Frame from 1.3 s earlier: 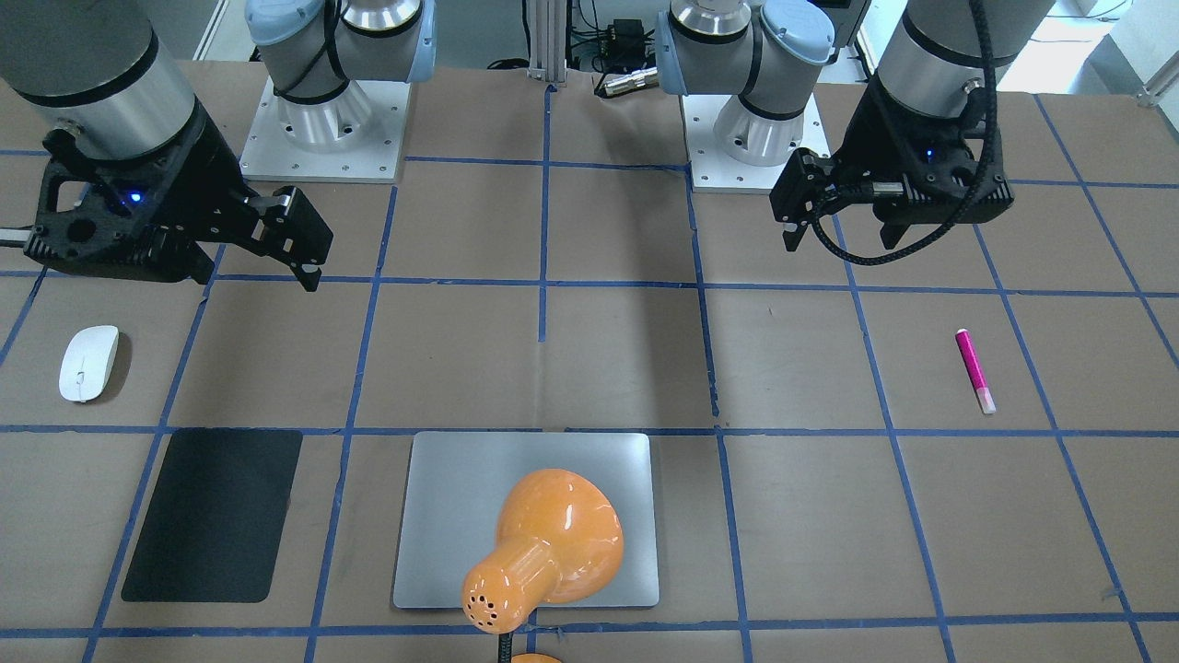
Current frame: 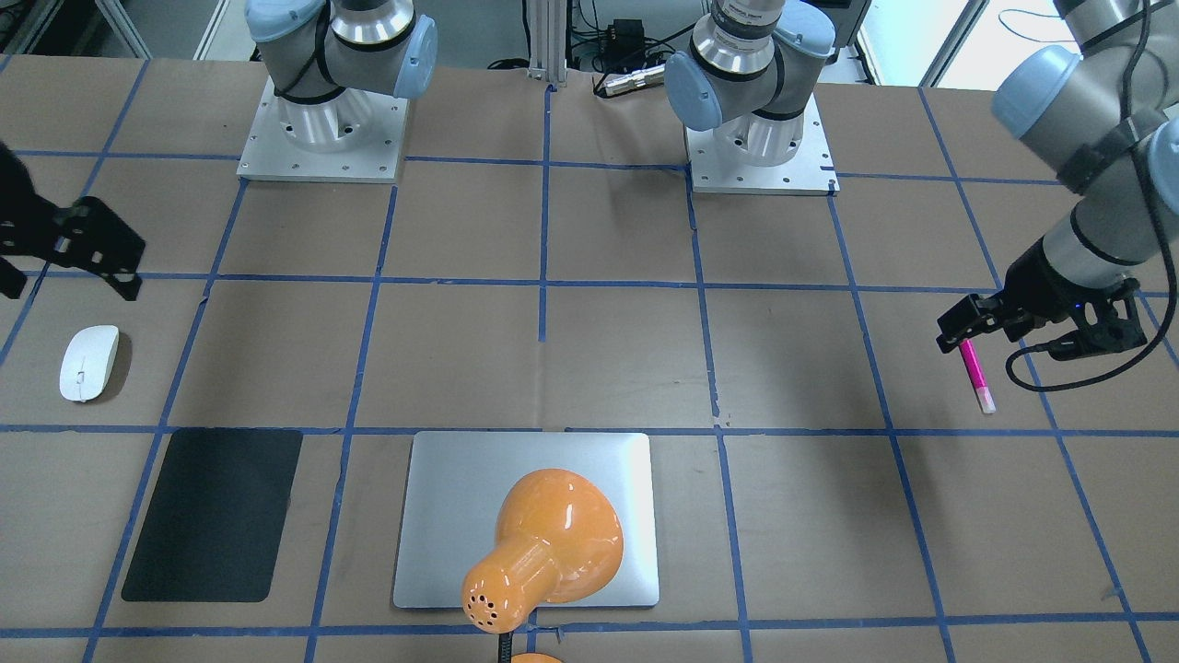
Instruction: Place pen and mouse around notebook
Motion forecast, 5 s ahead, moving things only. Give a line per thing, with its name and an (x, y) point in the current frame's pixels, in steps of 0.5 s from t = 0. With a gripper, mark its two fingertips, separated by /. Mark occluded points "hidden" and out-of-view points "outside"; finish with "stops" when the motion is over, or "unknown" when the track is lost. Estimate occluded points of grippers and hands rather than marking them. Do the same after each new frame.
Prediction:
pink pen: (975, 370) (975, 370) (975, 370) (974, 370) (969, 361) (908, 350) (779, 339) (649, 327) (597, 331) (570, 341) (546, 350)
white computer mouse: (88, 363) (88, 363) (88, 363) (88, 363) (88, 363) (79, 372) (58, 393) (37, 415) (80, 446) (143, 481) (203, 514)
robot's left gripper: (1003, 333)/(941, 343) (1009, 366)/(951, 373) (1011, 374)/(956, 378) (989, 380)/(968, 382) (984, 375)/(974, 376) (931, 360)/(921, 362) (801, 345)/(793, 351) (663, 330)/(657, 339) (578, 331)/(575, 341) (546, 348)/(544, 359) (559, 349)/(557, 361)
robot's right gripper: (143, 293)/(37, 291) (24, 313)/outside (82, 355)/(3, 372) (112, 376)/(41, 392) (118, 377)/(49, 388) (123, 371)/(58, 379) (101, 373)/(55, 377) (54, 412)/(2, 413) (153, 482)/(102, 479) (213, 522)/(164, 518) (233, 526)/(185, 523)

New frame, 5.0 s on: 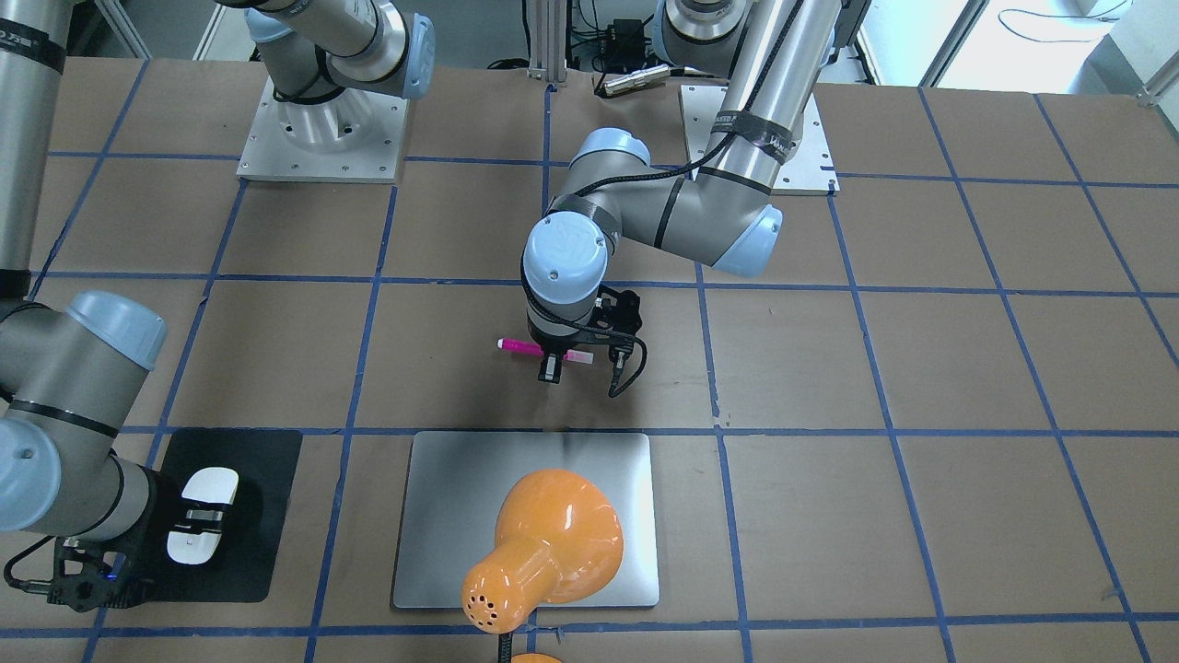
robot's left gripper: (557, 349)/(555, 361) (574, 344)/(564, 386) (641, 331)/(609, 388) (802, 284)/(736, 316) (889, 247)/(805, 243) (880, 251)/(790, 246) (871, 267)/(780, 262) stops
robot's right gripper: (233, 526)/(185, 523) (247, 529)/(173, 525) (268, 495)/(186, 492) (301, 377)/(213, 367) (327, 289)/(234, 280) (333, 266)/(234, 259) (341, 271)/(243, 269) stops

